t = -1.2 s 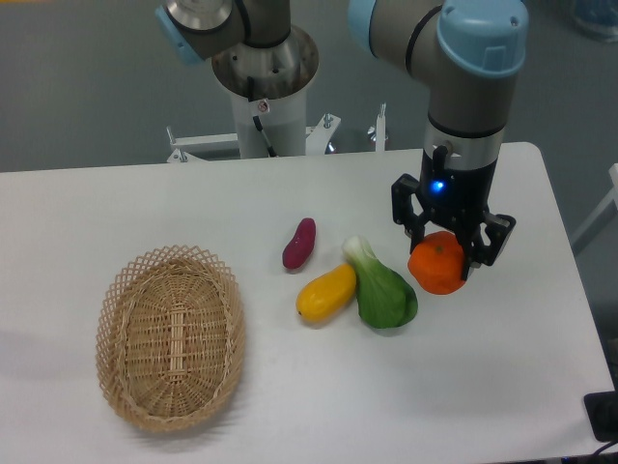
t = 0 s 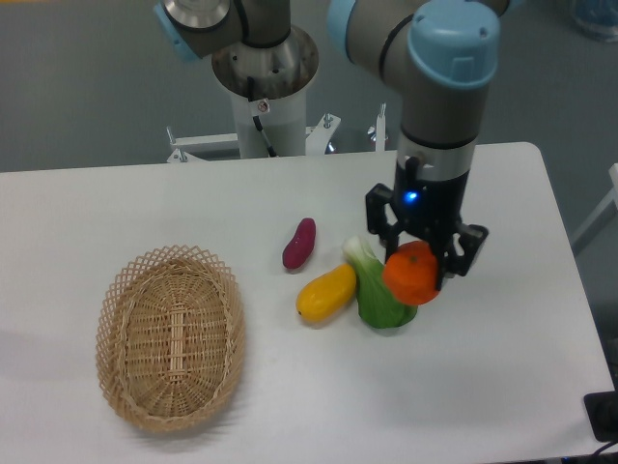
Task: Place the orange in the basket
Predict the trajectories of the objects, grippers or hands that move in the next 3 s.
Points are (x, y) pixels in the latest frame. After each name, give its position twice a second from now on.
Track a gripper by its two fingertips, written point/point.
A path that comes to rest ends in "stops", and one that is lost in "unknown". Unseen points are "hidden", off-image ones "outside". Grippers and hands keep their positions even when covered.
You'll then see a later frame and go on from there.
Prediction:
orange: (411, 274) (319, 300) (226, 326) (154, 346) (155, 347) stops
gripper: (442, 282)/(399, 261) (313, 321)/(273, 300) (188, 348)/(153, 328) (174, 354)/(140, 335) (177, 354)/(142, 334) (180, 355)/(140, 332) (181, 357)/(133, 330)

